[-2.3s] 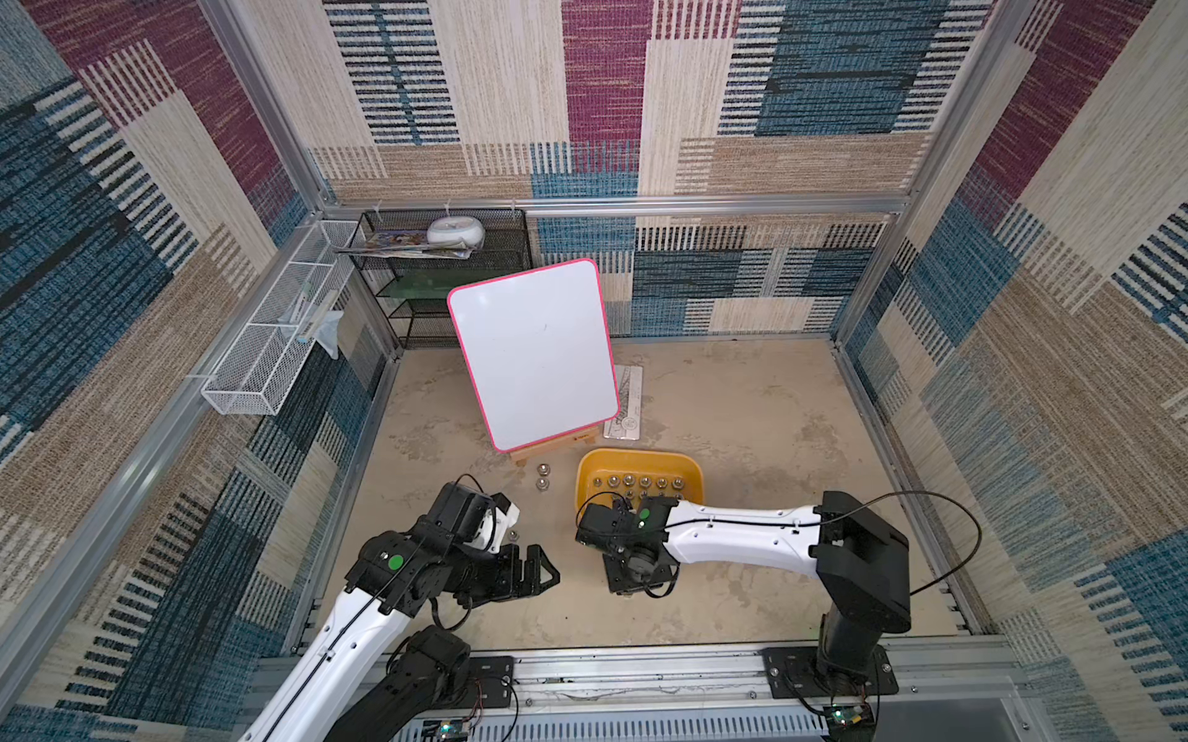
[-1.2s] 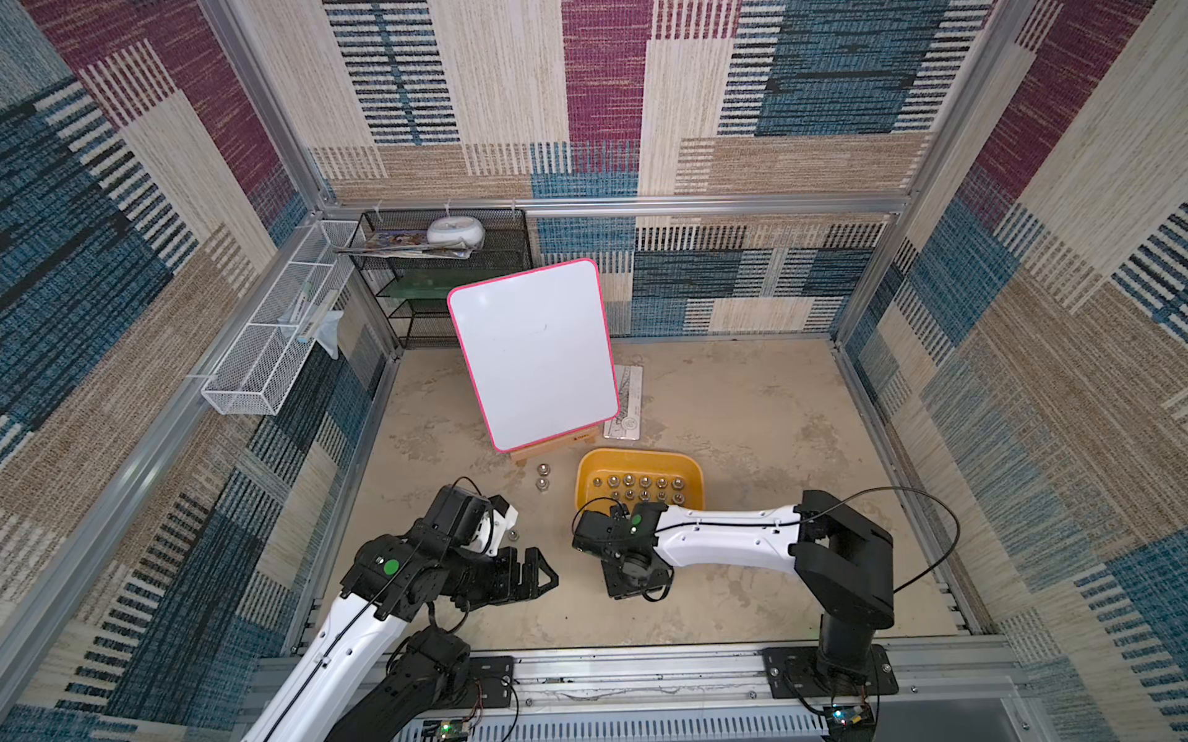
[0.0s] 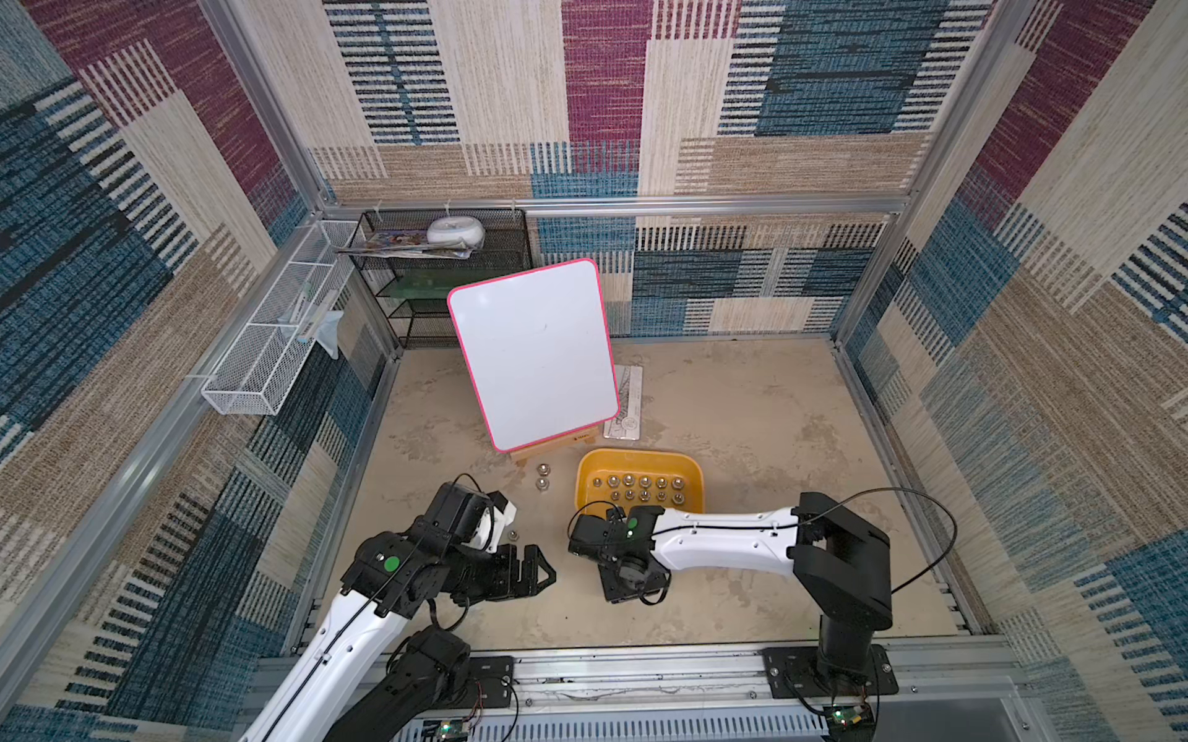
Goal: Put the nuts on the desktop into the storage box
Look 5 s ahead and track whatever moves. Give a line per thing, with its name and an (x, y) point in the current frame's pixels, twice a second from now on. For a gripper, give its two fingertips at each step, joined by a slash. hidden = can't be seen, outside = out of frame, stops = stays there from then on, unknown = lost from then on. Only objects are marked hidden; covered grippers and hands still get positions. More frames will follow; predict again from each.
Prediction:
robot's left gripper: (507, 587)/(555, 577) (507, 586)/(554, 577) (507, 586)/(555, 577) (507, 583)/(554, 574) (506, 569)/(555, 561) (510, 555)/(559, 547) (494, 546)/(545, 536) (492, 546)/(543, 534) (491, 541)/(542, 528) (488, 534)/(535, 517) (490, 545)/(520, 531)
robot's right gripper: (618, 593)/(637, 588) (619, 602)/(639, 596) (620, 600)/(637, 595) (617, 587)/(628, 583) (622, 533)/(634, 531) (614, 494)/(625, 491) (601, 490)/(612, 486) (596, 493)/(612, 488) (595, 471)/(627, 463) (599, 474)/(641, 454) (603, 489)/(637, 458)

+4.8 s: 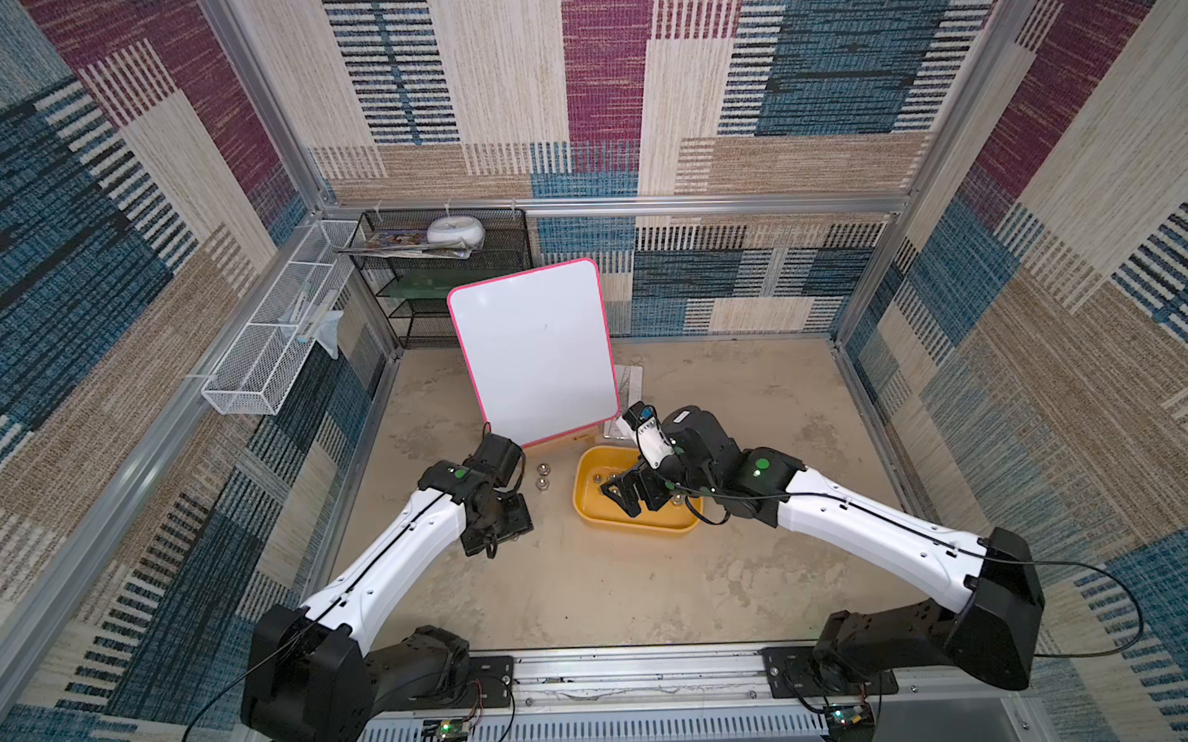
yellow storage box: (639, 490) (639, 490) (639, 490) (639, 490) (639, 490) (639, 490) (639, 490) (638, 490) (637, 492) (635, 495) (617, 525)
robot's left gripper: (488, 542)/(524, 527) (496, 546)/(522, 534) (503, 541)/(525, 532) (506, 539)/(521, 533) (509, 535)/(518, 531) (548, 497)/(558, 494) (593, 498)/(603, 496) (593, 505)/(604, 504) (585, 508)/(608, 506) (594, 522)/(612, 521) (572, 562)/(591, 561)
robot's right gripper: (603, 489)/(639, 461) (609, 494)/(643, 462) (615, 492)/(650, 461) (619, 491)/(656, 461) (621, 489)/(659, 460) (644, 487)/(685, 463) (672, 476)/(715, 459) stops

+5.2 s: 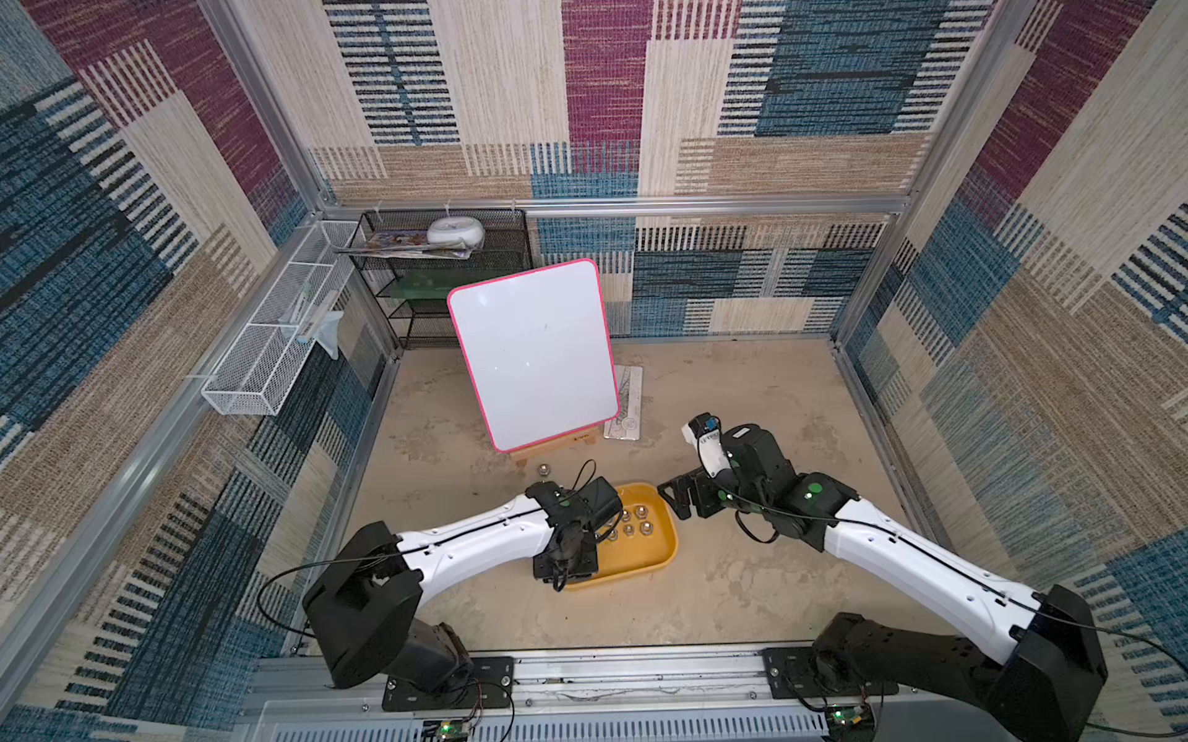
robot's left gripper: (561, 575)/(580, 573) (550, 579)/(570, 577) (547, 566)/(567, 563) (529, 513)/(551, 508) (531, 482)/(553, 477) (531, 489)/(551, 485) (537, 489)/(550, 487) (532, 475)/(546, 472) (542, 511)/(557, 509) (567, 558)/(583, 558) (573, 572)/(588, 571)
robot's right gripper: (660, 489)/(699, 471) (662, 542)/(700, 526) (667, 563)/(707, 549) (646, 496)/(688, 479) (657, 459)/(698, 444) (656, 452)/(698, 438) (657, 452)/(699, 438) (657, 454)/(698, 441) (657, 470)/(696, 455) (661, 493)/(695, 474) (664, 495)/(698, 476)

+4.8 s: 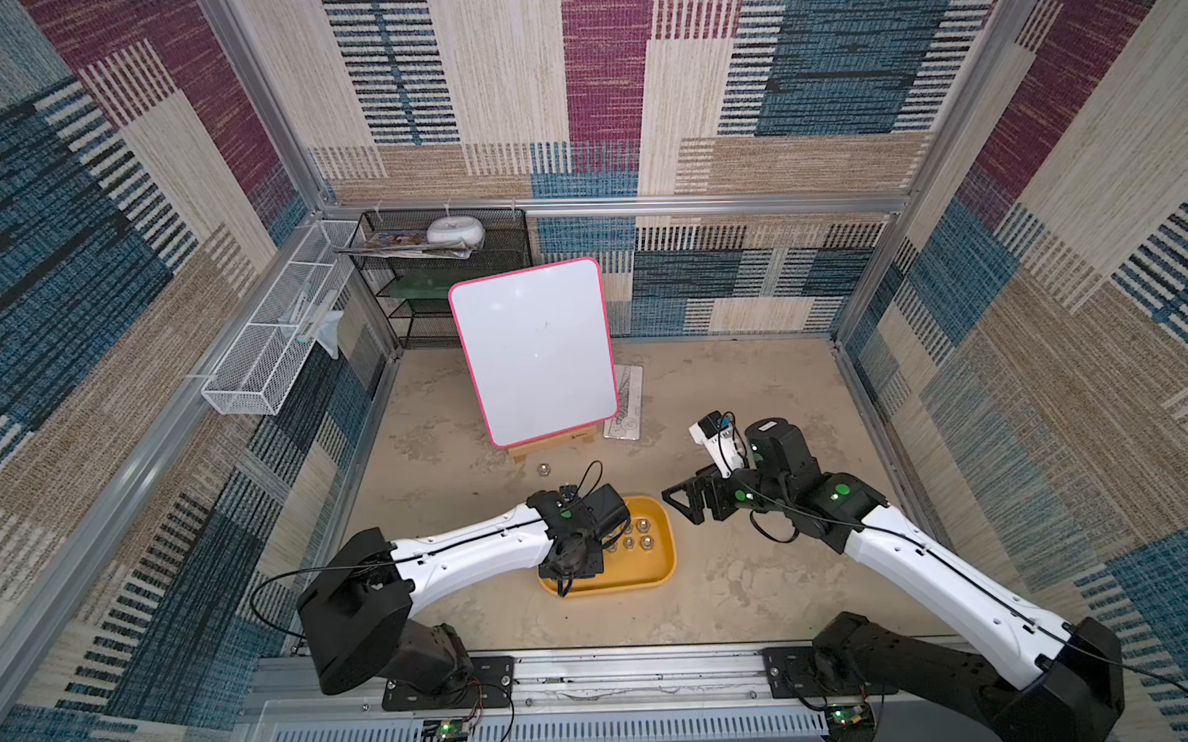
robot's left gripper: (569, 567)/(584, 566) (572, 576)/(587, 575) (574, 565)/(599, 564) (555, 508)/(580, 504) (536, 479)/(558, 474) (539, 472)/(564, 467) (537, 474)/(560, 469) (541, 472)/(553, 469) (543, 459)/(556, 456) (565, 506)/(579, 504) (585, 557)/(600, 557)

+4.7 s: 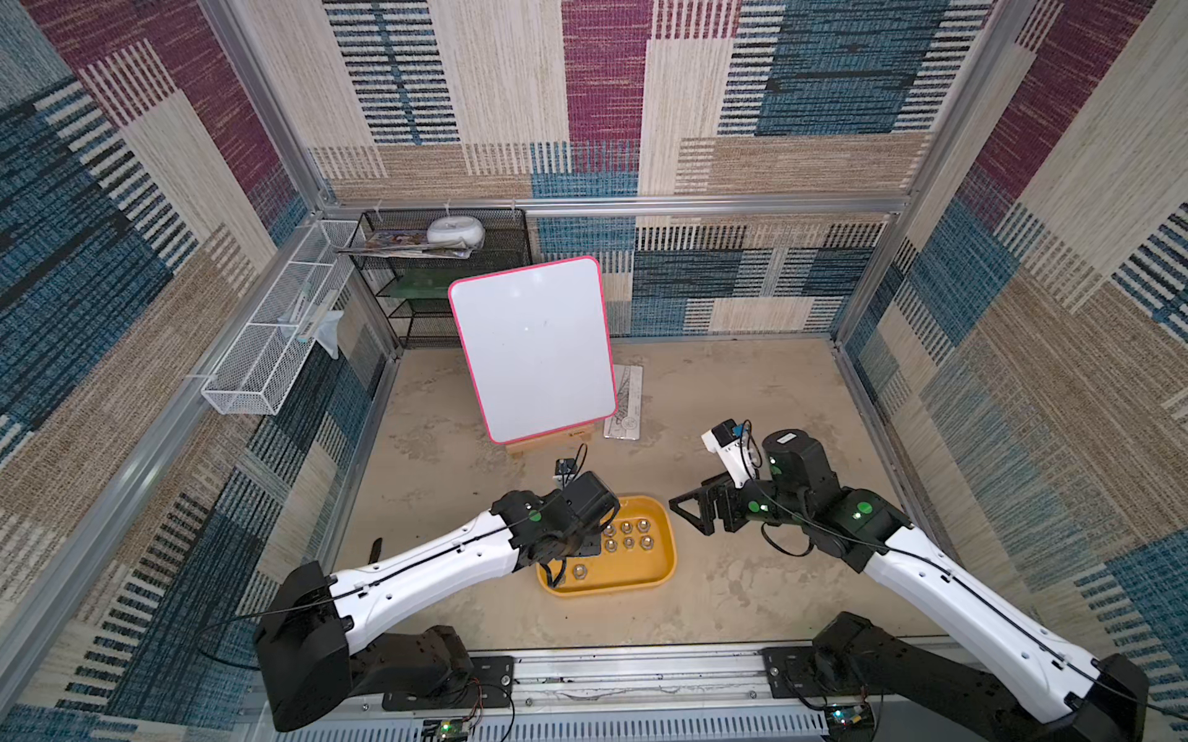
robot's left gripper: (572, 533)/(587, 532) (593, 569)/(607, 570) (603, 572)/(619, 572) (600, 552)/(627, 554) (512, 514)/(566, 500) (478, 529)/(530, 506) (474, 503)/(529, 486) (461, 481)/(514, 475) (409, 485)/(458, 469) (407, 483)/(454, 467) (429, 458)/(475, 447)
robot's right gripper: (670, 504)/(702, 486) (676, 516)/(707, 498) (677, 517)/(708, 499) (677, 517)/(708, 500) (680, 503)/(717, 490) (684, 487)/(727, 477) (712, 473)/(760, 472) (752, 456)/(805, 464) (786, 460)/(838, 466) (794, 441)/(845, 449) (776, 430)/(825, 432)

